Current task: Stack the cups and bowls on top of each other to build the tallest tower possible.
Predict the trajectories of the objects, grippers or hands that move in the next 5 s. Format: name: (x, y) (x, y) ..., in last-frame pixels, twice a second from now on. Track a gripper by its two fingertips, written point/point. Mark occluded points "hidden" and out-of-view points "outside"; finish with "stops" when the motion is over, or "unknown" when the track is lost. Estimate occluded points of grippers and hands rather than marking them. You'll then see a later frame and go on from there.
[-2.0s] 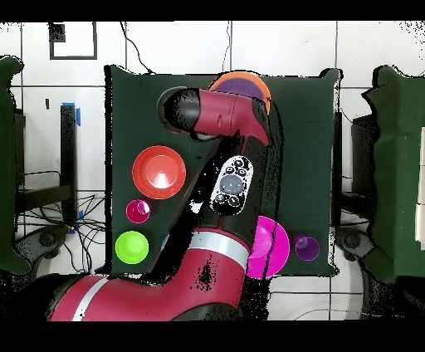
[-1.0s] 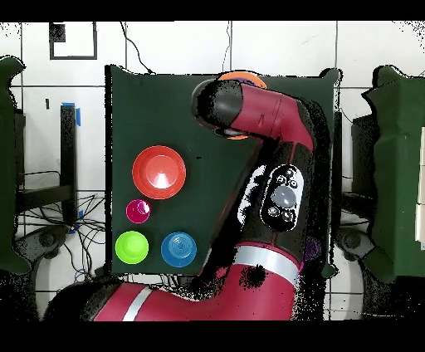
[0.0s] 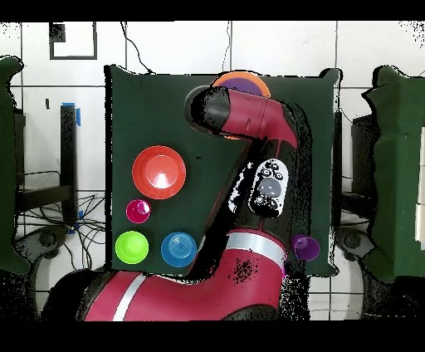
gripper: (233, 108)/(233, 108) (228, 110)/(228, 110) (225, 116)/(225, 116) (224, 125)/(224, 125) (226, 125)/(226, 125) (228, 126)/(228, 126) (228, 127)/(228, 127) (227, 125)/(227, 125) stops

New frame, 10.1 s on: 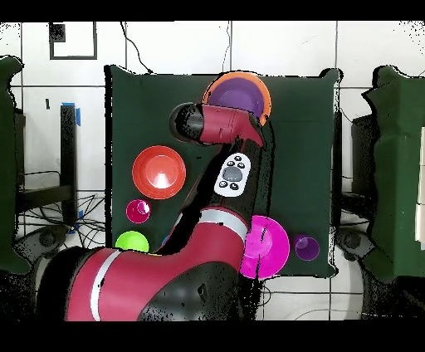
gripper: (220, 120)/(220, 120) (220, 120)/(220, 120) (219, 118)/(219, 118) (219, 117)/(219, 117) (219, 117)/(219, 117) (219, 117)/(219, 117) (219, 115)/(219, 115) (219, 115)/(219, 115) (218, 116)/(218, 116) (216, 115)/(216, 115) (217, 110)/(217, 110)

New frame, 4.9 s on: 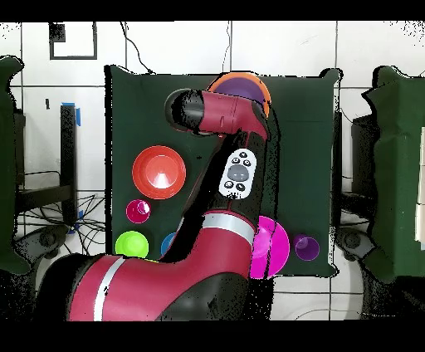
gripper: (216, 111)/(216, 111) (224, 112)/(224, 112) (224, 118)/(224, 118) (220, 120)/(220, 120) (220, 120)/(220, 120) (220, 117)/(220, 117) (222, 118)/(222, 118) (222, 117)/(222, 117) (224, 110)/(224, 110) stops

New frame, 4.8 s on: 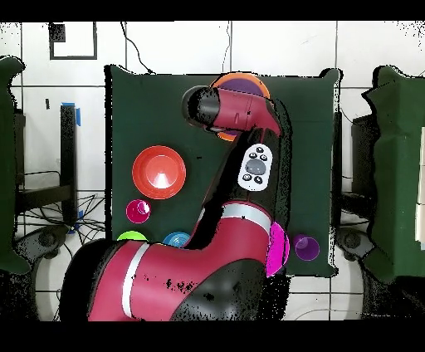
gripper: (225, 109)/(225, 109) (225, 109)/(225, 109) (230, 111)/(230, 111) (235, 113)/(235, 113) (233, 113)/(233, 113) stops

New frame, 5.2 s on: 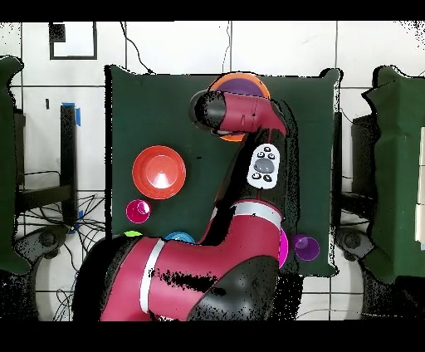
gripper: (230, 112)/(230, 112) (230, 112)/(230, 112) (229, 112)/(229, 112) (229, 111)/(229, 111) (229, 110)/(229, 110) (222, 111)/(234, 107) (222, 111)/(234, 107) (222, 111)/(234, 107) (222, 110)/(234, 106) (220, 105)/(232, 101) (219, 103)/(232, 99)

